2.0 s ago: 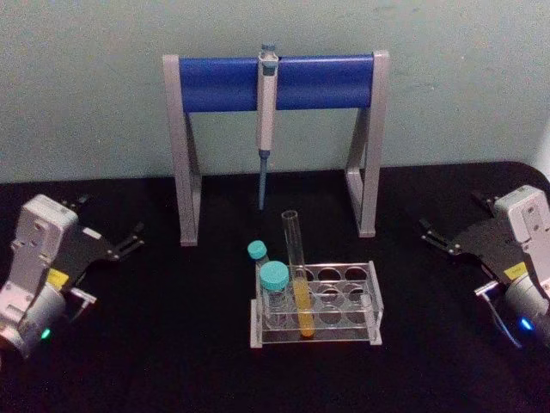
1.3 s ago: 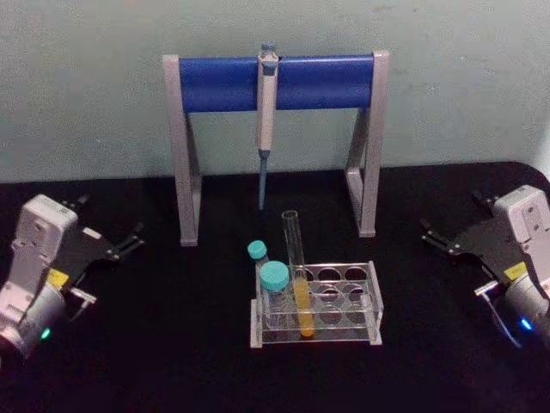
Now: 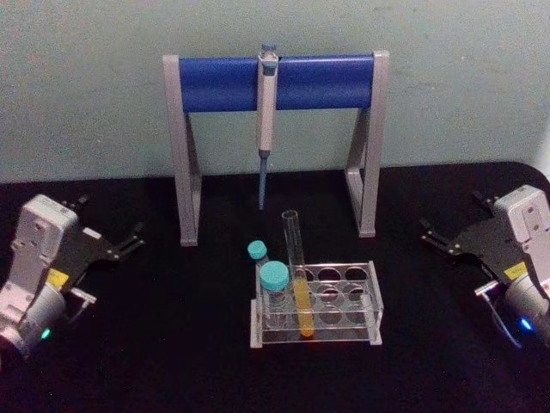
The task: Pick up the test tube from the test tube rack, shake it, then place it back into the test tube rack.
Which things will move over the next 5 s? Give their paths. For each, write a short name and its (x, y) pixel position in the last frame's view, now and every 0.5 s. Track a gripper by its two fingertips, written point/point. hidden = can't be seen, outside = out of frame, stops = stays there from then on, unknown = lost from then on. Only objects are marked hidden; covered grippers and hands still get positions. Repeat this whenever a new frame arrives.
robot's right gripper: (427, 221)/(475, 193) (424, 221)/(472, 193) (382, 234)/(425, 206) (326, 247)/(360, 222) (288, 268)/(319, 237) (277, 264)/(308, 232) (276, 265)/(307, 232) (277, 263)/(306, 233) (285, 254)/(299, 240) (290, 251)/(297, 243) (290, 249)/(297, 241)

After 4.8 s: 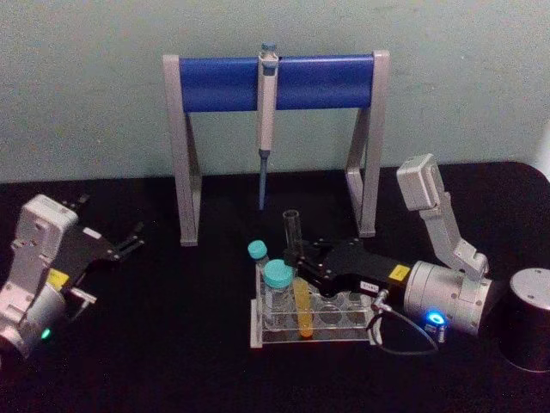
glass test tube with orange liquid: (298, 274) (303, 256) (310, 229) (323, 183) (337, 171) (330, 201) (315, 181) (331, 169) (315, 186) (310, 187) (329, 173)
robot's right gripper: (290, 251)/(297, 244) (291, 242)/(298, 233) (303, 212)/(311, 202) (324, 156)/(333, 148) (326, 146)/(335, 138) (334, 182)/(344, 174) (304, 159)/(313, 151) (326, 148)/(335, 140) (327, 179)/(336, 171) (301, 161)/(310, 153) (319, 147)/(329, 140)

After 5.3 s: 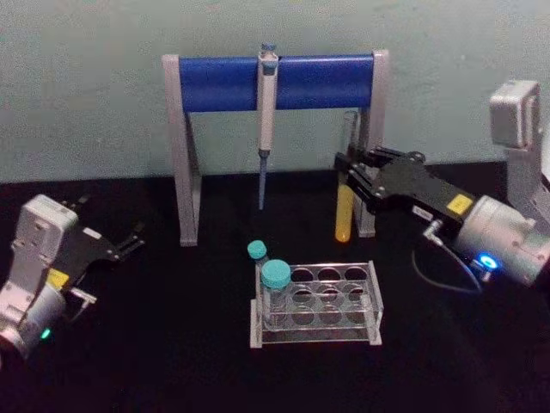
glass test tube with orange liquid: (347, 176) (331, 173) (315, 169) (329, 169) (328, 176) (321, 220) (319, 240) (314, 244) (313, 246) (311, 254) (308, 266)
robot's right gripper: (343, 155)/(352, 147) (301, 181)/(310, 172) (310, 148)/(319, 140) (326, 148)/(335, 140) (325, 153)/(334, 145) (318, 200)/(326, 191) (316, 220)/(324, 210) (311, 225)/(318, 215) (310, 228)/(317, 218) (307, 236)/(315, 226) (303, 250)/(310, 240)

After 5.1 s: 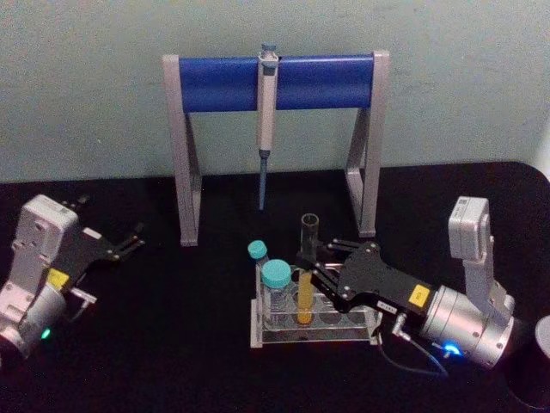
glass test tube with orange liquid: (307, 268) (307, 273) (308, 278) (306, 278) (300, 274) stops
robot's right gripper: (303, 252)/(310, 242) (302, 258)/(309, 248) (302, 261)/(309, 252) (302, 263)/(310, 253) (298, 267)/(311, 250) (291, 276)/(317, 240) (289, 279)/(320, 237) (348, 219)/(394, 184) (403, 248)/(456, 227) (402, 270)/(453, 251) (403, 269)/(453, 250)

